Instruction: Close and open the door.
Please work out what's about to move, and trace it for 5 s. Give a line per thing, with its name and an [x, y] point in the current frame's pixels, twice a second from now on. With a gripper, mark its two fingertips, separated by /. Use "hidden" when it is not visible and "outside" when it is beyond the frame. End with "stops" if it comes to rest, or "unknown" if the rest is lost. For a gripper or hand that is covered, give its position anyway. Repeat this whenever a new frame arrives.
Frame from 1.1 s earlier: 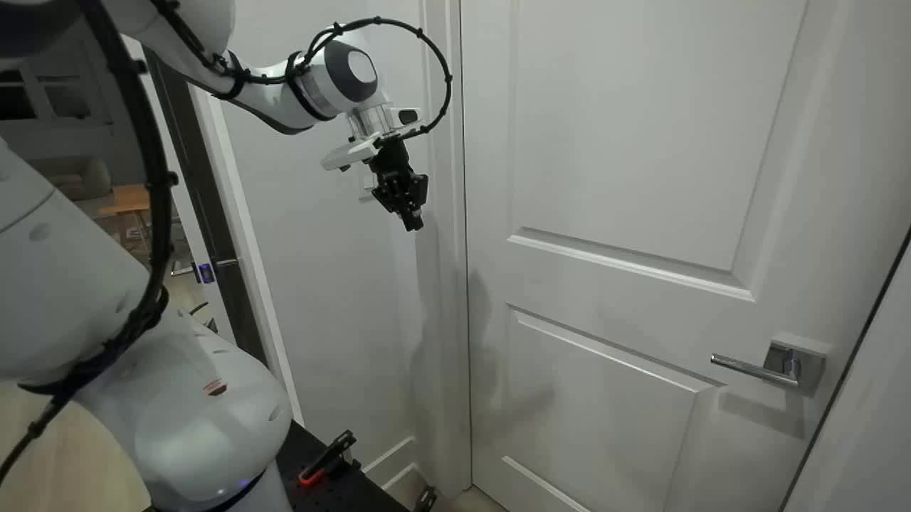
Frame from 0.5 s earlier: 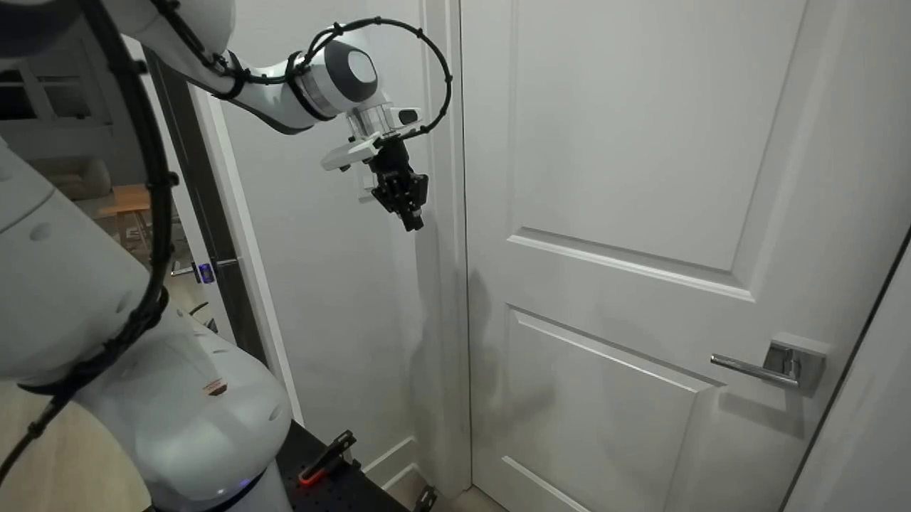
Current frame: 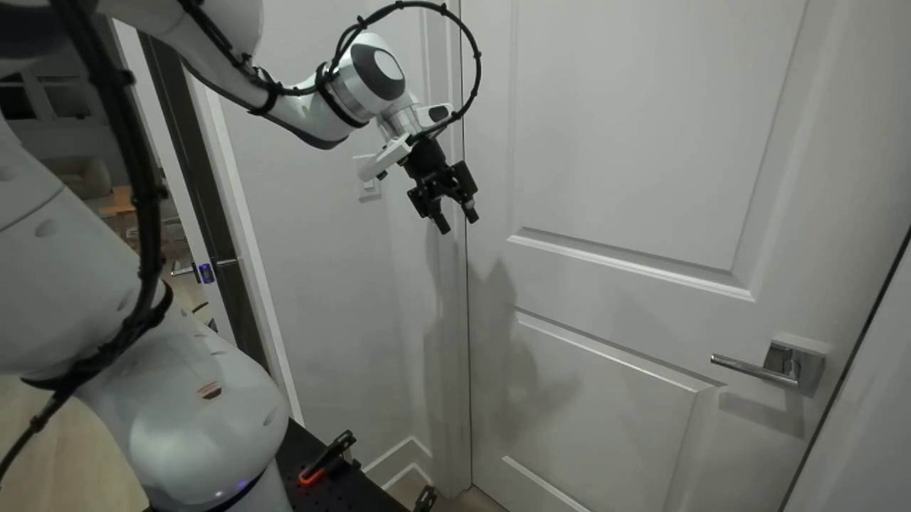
gripper: [474, 222]/[448, 232] [533, 236]/[502, 254] [577, 250]/[534, 273] [610, 257]/[557, 284] [616, 255]/[563, 283] [629, 253]/[579, 285] [679, 294]/[637, 331] [699, 316]/[673, 358] [735, 324]/[717, 367] [746, 352]/[732, 395] [747, 345]/[736, 387]

